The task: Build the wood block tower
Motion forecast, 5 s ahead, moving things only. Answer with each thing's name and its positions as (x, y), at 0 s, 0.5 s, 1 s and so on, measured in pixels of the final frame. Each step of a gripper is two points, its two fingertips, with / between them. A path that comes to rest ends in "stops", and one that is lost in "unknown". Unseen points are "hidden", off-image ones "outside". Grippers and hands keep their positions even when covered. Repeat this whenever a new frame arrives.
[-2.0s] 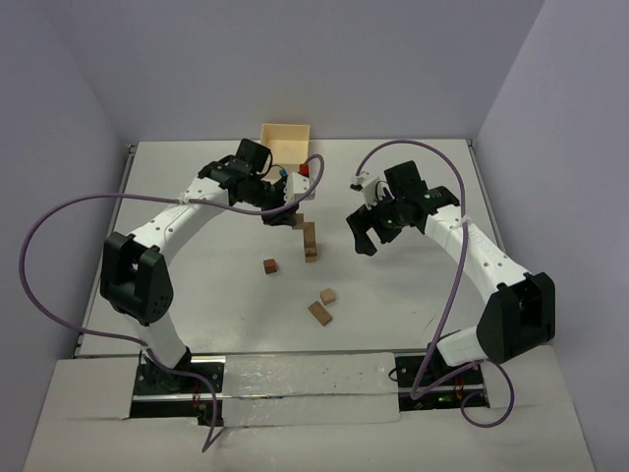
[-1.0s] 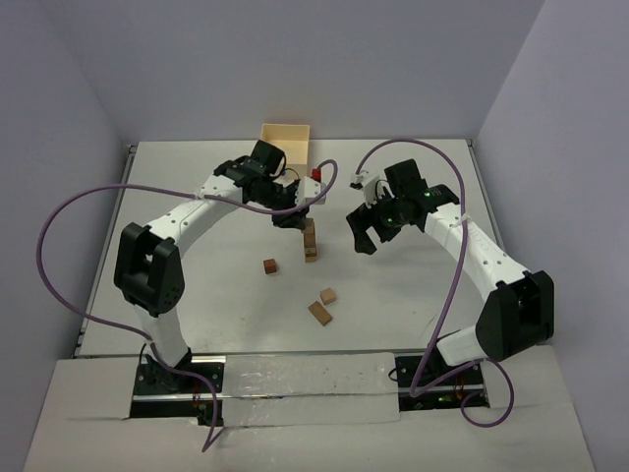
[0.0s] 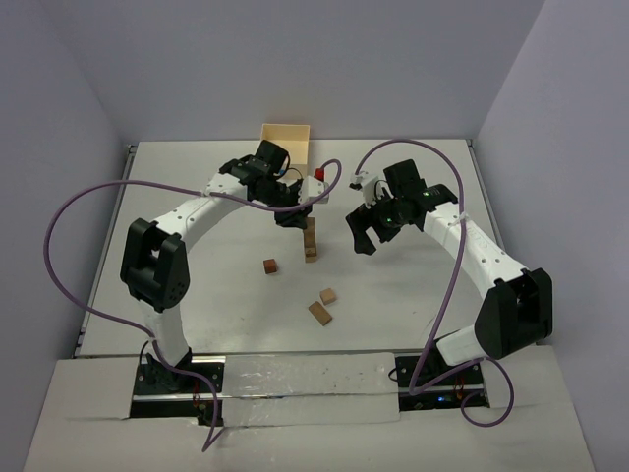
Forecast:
robot's left gripper: (307, 219)/(307, 228) (307, 217)/(307, 227) (306, 214)/(307, 229) (307, 204)/(308, 232) (256, 166)/(273, 195) (204, 184)/(236, 190) (188, 199)/(221, 201) (187, 199)/(221, 199) (190, 203)/(223, 204) stops
robot's right gripper: (356, 250)/(377, 230) (356, 250)/(377, 231) (356, 250)/(377, 231) (355, 250)/(375, 231) (346, 265)/(358, 249) (338, 268)/(338, 268) (345, 257)/(345, 257) (331, 300)/(335, 298) (319, 310)/(342, 298) (319, 302)/(337, 294) (325, 297)/(335, 293)

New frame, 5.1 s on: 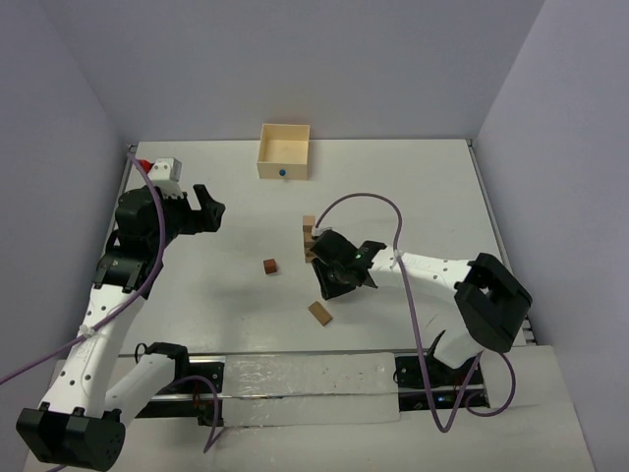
robot's left gripper: (190, 204)/(223, 205) (194, 206)/(226, 206) (196, 207)/(227, 205) (198, 207)/(228, 204) (200, 206)/(229, 202) (201, 203)/(230, 200) stops
robot's right gripper: (324, 294)/(335, 290) (310, 262)/(322, 259) (304, 245)/(317, 244) (303, 237)/(315, 236) (304, 238)/(316, 237) (304, 236)/(316, 235) (304, 235)/(316, 235) (305, 235)/(317, 235) (305, 234)/(317, 234) (305, 234)/(318, 234) (293, 236)/(326, 235)

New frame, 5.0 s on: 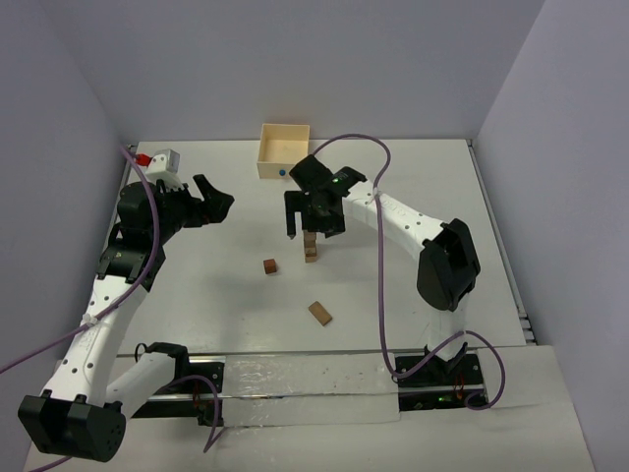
brown rectangular wood block: (320, 313) (320, 313) (320, 313) (320, 313) (318, 310) (310, 301) (302, 242) (308, 219) stops
robot's right gripper: (293, 236)/(326, 235) (315, 268)/(345, 259) (313, 323)/(333, 305) (314, 320)/(331, 304) (315, 316)/(325, 306) (306, 304)/(315, 296) (284, 227)/(295, 221) (310, 217)/(322, 216) (307, 222)/(318, 221) stops

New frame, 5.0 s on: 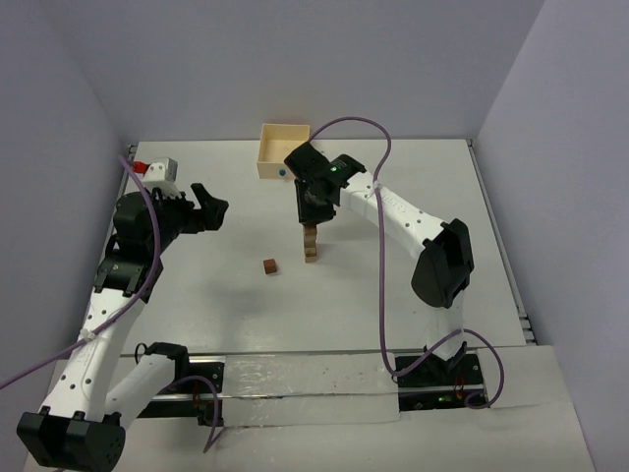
robot's left gripper: (195, 202)/(226, 202) (195, 204)/(226, 203) (195, 204)/(226, 203) (195, 204)/(226, 203) (215, 214)/(242, 227) (241, 246)/(247, 273) (253, 255)/(241, 285) (271, 267)/(247, 283) (273, 260)/(250, 272) (281, 259)/(258, 270) (282, 264)/(261, 274)
robot's right gripper: (306, 222)/(317, 221) (305, 220)/(316, 219) (305, 220)/(316, 219) (298, 221)/(323, 219) (287, 223)/(320, 216) (314, 193)/(346, 180) (345, 188)/(378, 181) (354, 185)/(387, 180) (354, 188)/(385, 183) (356, 190)/(386, 185) (357, 192)/(387, 188)

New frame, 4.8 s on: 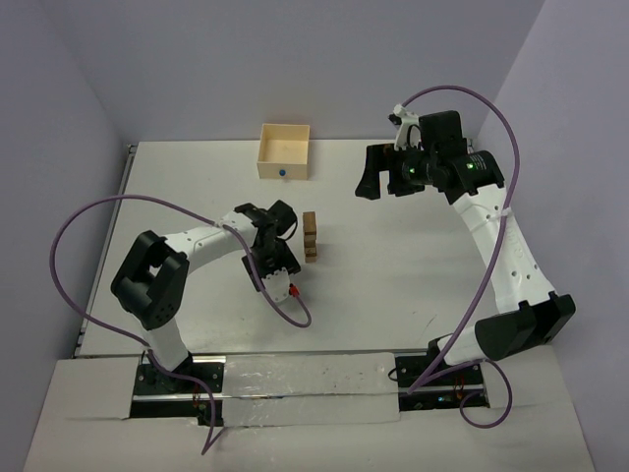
red-brown triangular block: hidden hidden hidden hidden (303, 272) (289, 242) (288, 229) (289, 229) stops
robot's left gripper: (282, 262)/(260, 273) (280, 267)/(262, 275) (277, 269)/(266, 274) (281, 274)/(271, 279) (307, 271)/(300, 283) (290, 227)/(288, 237) (286, 215)/(283, 223) (288, 216)/(285, 222) (290, 215)/(288, 220) (291, 214)/(289, 219) (291, 209)/(285, 221)
robot's right gripper: (357, 192)/(387, 187) (358, 194)/(387, 189) (358, 194)/(387, 190) (355, 199)/(383, 193) (360, 202)/(382, 183) (352, 206)/(362, 178) (323, 218)/(322, 198) (304, 223)/(303, 209) (297, 233)/(296, 215) (293, 227)/(294, 213) (290, 223)/(293, 214)

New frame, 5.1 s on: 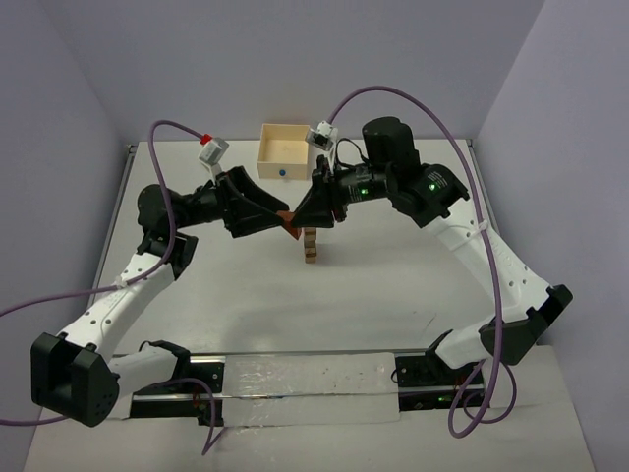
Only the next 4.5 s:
red-brown triangular block: (291, 224) (313, 214) (312, 218) stops
robot's left gripper: (288, 206)/(283, 217) (238, 183)/(249, 180) (206, 199)/(231, 193) (204, 203)/(232, 200) (206, 206)/(234, 202) (207, 206)/(234, 203) (208, 208)/(235, 205) stops
robot's right gripper: (291, 221)/(294, 213) (310, 210)/(321, 207) (307, 210)/(320, 209) (304, 211)/(316, 210) (305, 213)/(317, 212) (305, 215)/(317, 214) (306, 214)/(318, 213) (305, 215)/(317, 214) (302, 215)/(319, 214) (287, 217)/(322, 213)

